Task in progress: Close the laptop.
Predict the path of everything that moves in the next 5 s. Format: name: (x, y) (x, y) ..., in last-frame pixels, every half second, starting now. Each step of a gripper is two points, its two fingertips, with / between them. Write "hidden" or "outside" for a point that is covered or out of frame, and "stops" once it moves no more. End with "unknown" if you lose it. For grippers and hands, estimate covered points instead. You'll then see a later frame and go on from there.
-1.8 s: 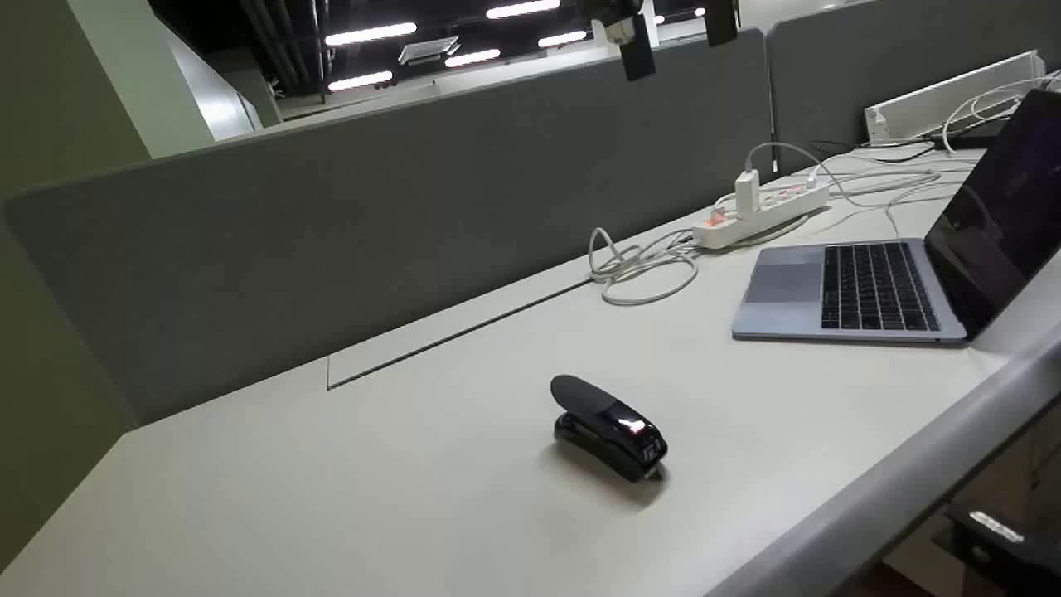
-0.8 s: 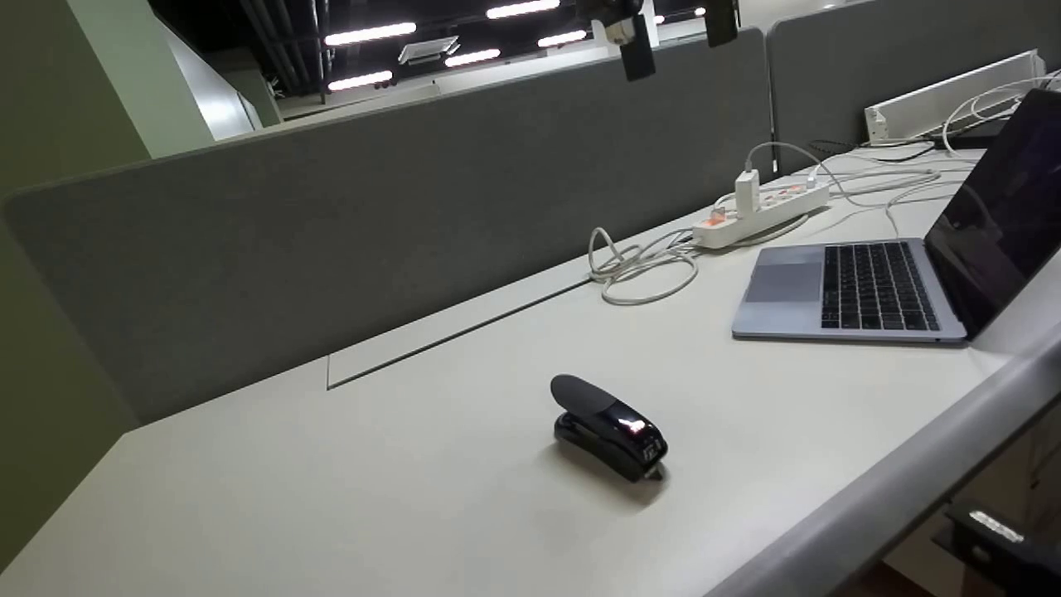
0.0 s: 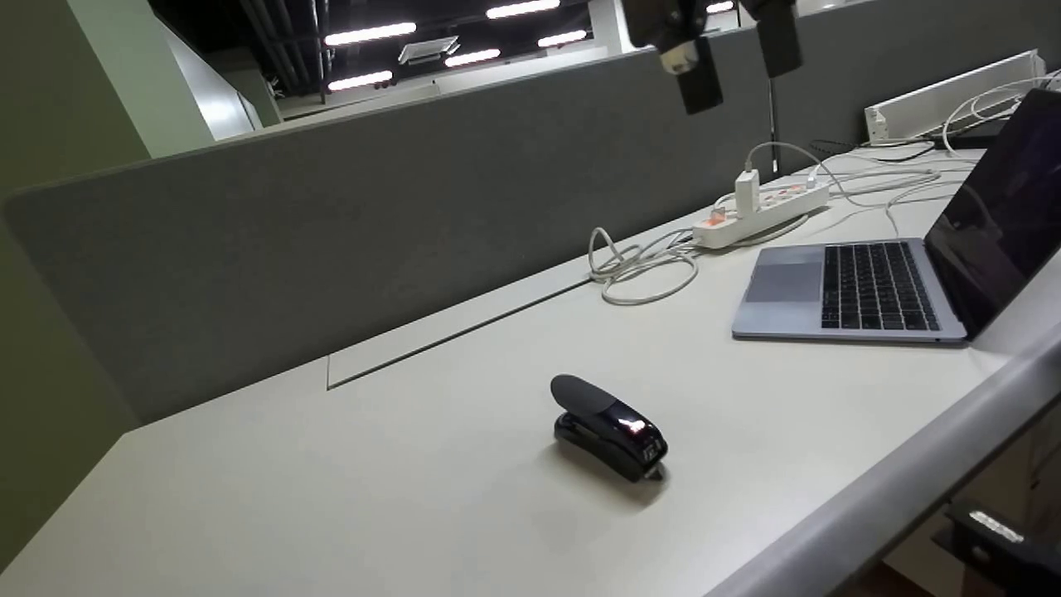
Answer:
black two-finger gripper: (705, 108)/(784, 71) (904, 83)/(975, 31) outside outside outside outside outside outside outside outside outside

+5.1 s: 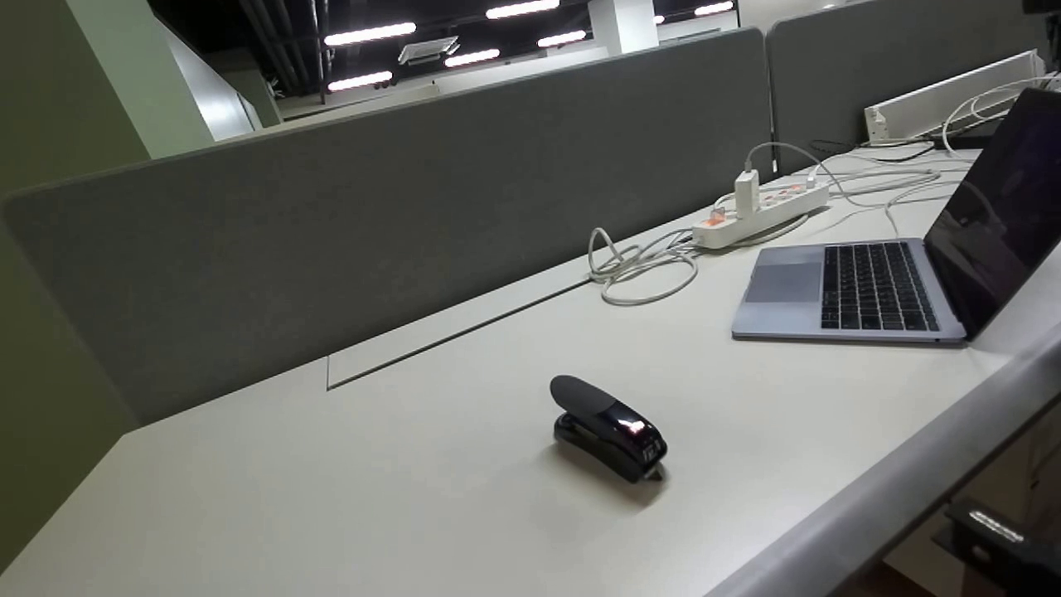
grey laptop with stickers: (920, 245) (902, 244) (862, 244) (827, 249) (797, 254) (790, 254) (785, 255) (777, 262) (772, 270) (768, 277) (766, 284)
black two-finger gripper: outside (1026, 107)/(1055, 115) (980, 113)/(1006, 124) (927, 120)/(945, 135) (880, 126)/(890, 145) (869, 128)/(876, 148) (848, 133)/(853, 153) (800, 147)/(800, 165) (763, 176)/(763, 196) (735, 202)/(734, 224) (726, 223)/(724, 246)

